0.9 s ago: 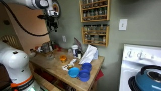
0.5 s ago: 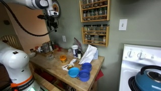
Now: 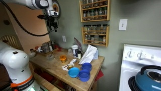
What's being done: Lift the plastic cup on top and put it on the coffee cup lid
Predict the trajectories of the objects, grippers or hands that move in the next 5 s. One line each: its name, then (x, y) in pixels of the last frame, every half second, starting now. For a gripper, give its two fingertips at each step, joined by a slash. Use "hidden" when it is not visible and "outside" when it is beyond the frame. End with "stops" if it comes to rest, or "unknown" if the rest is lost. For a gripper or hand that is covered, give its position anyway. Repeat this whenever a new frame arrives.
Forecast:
clear plastic cup: (70, 52) (70, 52) (70, 52) (70, 52) (70, 52) (70, 52) (70, 52) (70, 52) (69, 52) (65, 50) (61, 50)
gripper: (56, 32)/(51, 31) (59, 30)/(55, 29) (61, 36)/(57, 35) (61, 41)/(57, 40) (65, 43)/(60, 42) (68, 51)/(64, 50) (69, 51)/(65, 51) (71, 51)/(67, 50) (71, 51)/(69, 50) (66, 50)/(63, 49) (63, 49)/(60, 49)

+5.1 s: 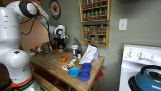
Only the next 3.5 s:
clear plastic cup: (61, 50) (59, 48) (62, 46) (63, 43) (65, 39) (72, 38) (73, 42) (74, 43)
gripper: (63, 49)/(60, 48) (61, 48)/(58, 46) (65, 45)/(61, 45) (68, 41)/(65, 41) (69, 38)/(66, 38) (74, 35)/(72, 36) (74, 41)/(71, 40) (75, 42)/(72, 42)

